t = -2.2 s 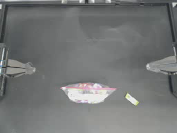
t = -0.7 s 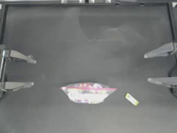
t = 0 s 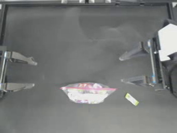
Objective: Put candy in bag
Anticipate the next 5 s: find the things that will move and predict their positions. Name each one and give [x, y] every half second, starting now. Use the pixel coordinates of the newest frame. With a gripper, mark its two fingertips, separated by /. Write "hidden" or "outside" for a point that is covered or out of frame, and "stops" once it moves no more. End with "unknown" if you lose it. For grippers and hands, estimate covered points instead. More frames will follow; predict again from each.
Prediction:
left gripper: [37, 64]/[35, 85] [37, 65]/[35, 85] [37, 65]/[35, 85] [37, 66]/[35, 86] [38, 66]/[36, 86] [38, 67]/[36, 86] [38, 67]/[36, 87] stops
right gripper: [119, 59]/[121, 81] [103, 60]/[103, 81] [90, 65]/[91, 86] [78, 70]/[78, 91] [69, 75]/[70, 92] [65, 78]/[66, 93] [63, 81]/[64, 93] [61, 83]/[62, 92] [61, 84]/[62, 92] [62, 85]/[63, 91] [62, 86]/[63, 91]

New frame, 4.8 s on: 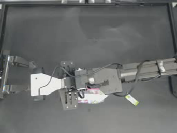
clear zip bag of candy with pink seal: [88, 93] [88, 93] [88, 93] [88, 93] [88, 93] [88, 93] [88, 94] [90, 93] [91, 93] stops
left gripper: [38, 68]/[36, 87] [38, 68]/[36, 87] [38, 69]/[36, 87] [38, 69]/[36, 87] [38, 69]/[36, 87] [38, 69]/[36, 87] [38, 69]/[36, 87] [40, 70]/[39, 88] [49, 74]/[48, 90] [62, 78]/[61, 94] [70, 81]/[69, 97]
right gripper: [62, 86]/[63, 91] [63, 86]/[63, 91] [63, 87]/[63, 90] [63, 88]/[63, 89] [63, 88]/[63, 89] [63, 88]/[64, 90] [65, 89]/[65, 91] [68, 88]/[69, 90] [71, 87]/[71, 89] [72, 86]/[72, 88] [73, 86]/[74, 88]

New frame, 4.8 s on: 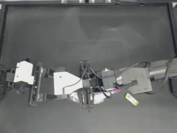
left gripper: [69, 81]/[68, 97] [73, 82]/[72, 97] [73, 84]/[72, 94] [73, 85]/[72, 93] [73, 86]/[72, 91] [73, 87]/[72, 89] [73, 88]/[72, 89] [73, 87]/[72, 89] [73, 86]/[72, 88] stops
right gripper: [73, 86]/[73, 87] [75, 86]/[75, 88] [75, 87]/[75, 89] [75, 87]/[75, 89] [75, 87]/[76, 89] [76, 87]/[76, 89] [77, 88]/[77, 90] [82, 87]/[82, 89] [88, 86]/[88, 88] [95, 86]/[95, 88] [102, 87]/[102, 88]

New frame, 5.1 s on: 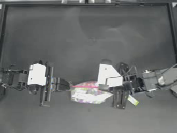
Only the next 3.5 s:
clear zip bag of candy with pink seal: [93, 92] [94, 92] [95, 93] [95, 93] [95, 93] [93, 87] [92, 82] [90, 76]
left gripper: [73, 86]/[72, 87] [73, 86]/[72, 88] [73, 86]/[72, 88] [73, 86]/[72, 88] [73, 87]/[73, 88] [72, 82]/[72, 83] [71, 77]/[71, 78] [69, 72]/[69, 73]
right gripper: [104, 87]/[104, 89] [112, 88]/[112, 89] [119, 88]/[119, 90] [121, 89]/[121, 90] [121, 89]/[121, 91] [119, 83]/[118, 85] [116, 77]/[115, 79] [113, 72]/[113, 73]

